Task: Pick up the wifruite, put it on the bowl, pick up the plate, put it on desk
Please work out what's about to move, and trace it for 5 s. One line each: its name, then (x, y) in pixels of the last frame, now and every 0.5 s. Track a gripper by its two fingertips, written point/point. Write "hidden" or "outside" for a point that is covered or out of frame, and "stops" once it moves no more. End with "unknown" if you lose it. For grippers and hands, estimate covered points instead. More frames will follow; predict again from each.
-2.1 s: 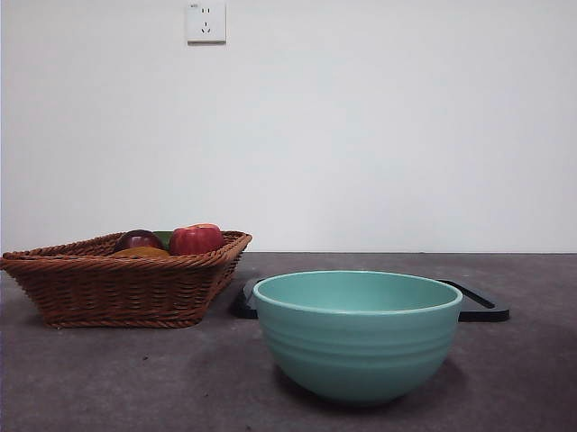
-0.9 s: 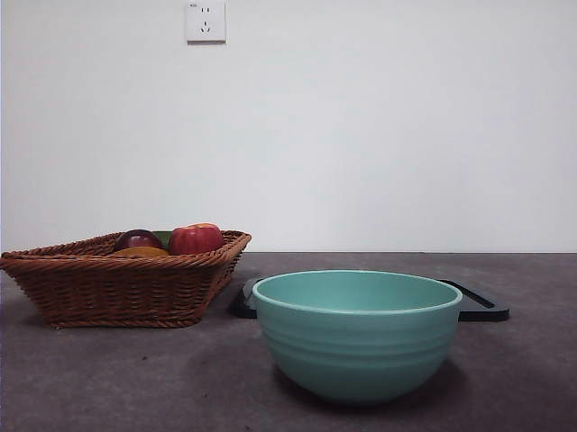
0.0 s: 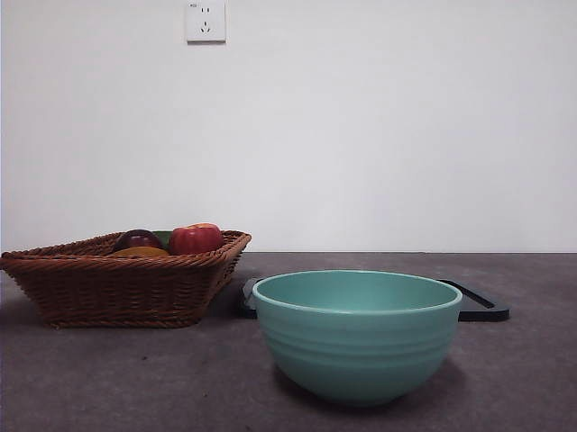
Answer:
brown kiwifruit: (138, 267) (138, 267) (138, 267) (138, 267) (138, 267) (138, 267) (138, 267) (138, 267) (134, 249) (145, 153) (237, 99)
left gripper: outside outside outside outside (60, 68)/(137, 28) (83, 164)/(159, 137) (110, 248)/(177, 245) (111, 276)/(178, 277) (114, 254)/(159, 262) (119, 157)/(171, 166) (201, 111)/(272, 109)

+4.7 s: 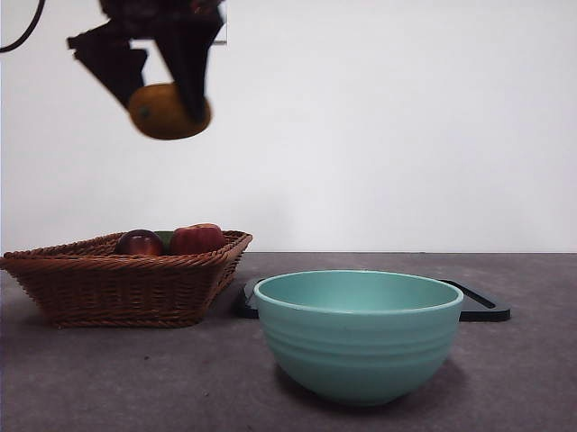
brown kiwifruit: (170, 112) (280, 90) (329, 205) (352, 308) (355, 325) (352, 332) (352, 338) stops
left gripper: (140, 117)/(198, 123) (241, 107)/(319, 100) (289, 215)/(368, 227) (315, 310)/(390, 339) (320, 324)/(395, 356) (314, 327)/(399, 361) (313, 302)/(418, 332) (321, 194)/(437, 192) outside outside outside

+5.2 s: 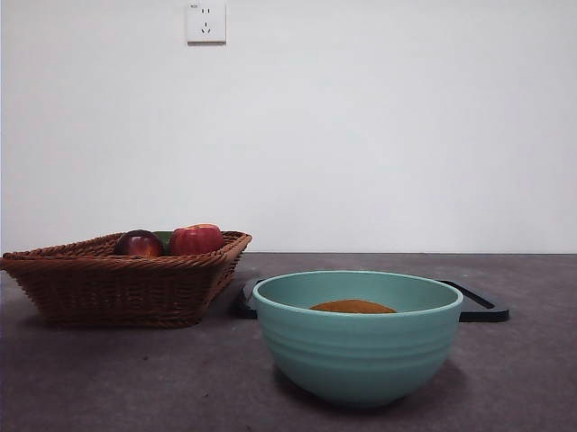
brown kiwifruit: (352, 338) (352, 338) (352, 338) (352, 338) (348, 335) (347, 307) (371, 257) hidden hidden hidden hidden
teal bowl: (357, 335) (357, 335) (357, 335) (357, 335) (355, 332) (351, 304) (370, 257) (355, 269) (360, 271) stops
right gripper: outside (476, 3)/(559, 26) (403, 158)/(488, 179) (387, 287)/(459, 280) (393, 312)/(415, 304) (396, 283)/(409, 275) (402, 241)/(411, 236) (388, 251)/(403, 247) (409, 182)/(467, 185) (469, 0)/(533, 21) outside

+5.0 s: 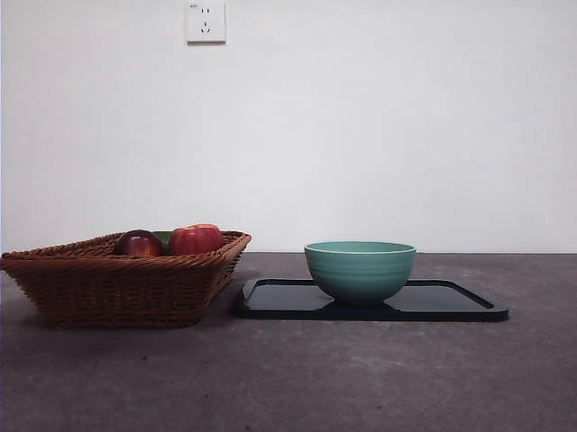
brown kiwifruit: hidden hidden hidden hidden hidden hidden hidden hidden (346, 264) (347, 243) (329, 183)
teal bowl: (360, 271) (360, 271) (360, 271) (360, 271) (360, 271) (360, 271) (355, 271) (353, 270) (346, 268) (352, 270) (352, 270)
left gripper: outside outside outside (271, 47)/(347, 0) (294, 120)/(375, 87) (311, 203)/(373, 201) (322, 251)/(376, 258) (326, 255)/(378, 263) (332, 264)/(377, 274) (335, 242)/(372, 257) (314, 182)/(354, 196)

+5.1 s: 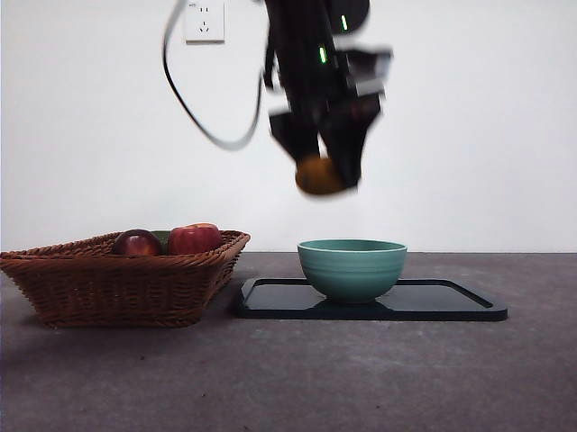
brown kiwifruit: (326, 175) (276, 53) (177, 107) (140, 220) (135, 264) stops
left gripper: (311, 174)/(352, 188) (254, 55)/(305, 62) (152, 106)/(208, 120) (117, 225)/(174, 234) (108, 239)/(175, 245) (107, 177)/(185, 173) outside outside outside outside outside
right gripper: outside outside outside outside outside outside outside outside (440, 12)/(527, 67) (390, 135)/(471, 168) (369, 255)/(437, 269)

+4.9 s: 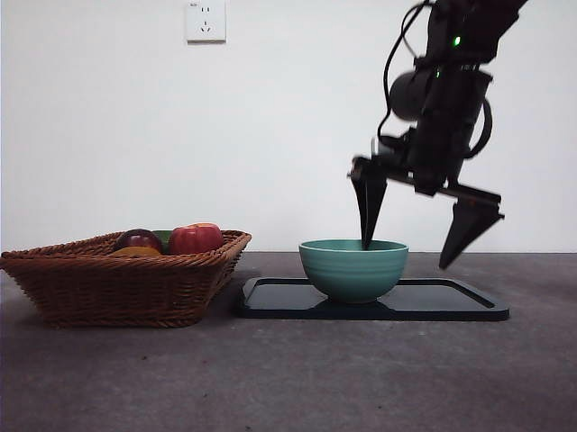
teal bowl: (352, 270) (359, 268) (364, 196) (354, 320) (353, 333) stops
right gripper: (365, 252)/(442, 268) (399, 271)/(407, 274) (418, 188)/(426, 188) (410, 304)/(427, 297) (408, 322)/(448, 314) (392, 136)/(495, 159) outside outside outside outside outside

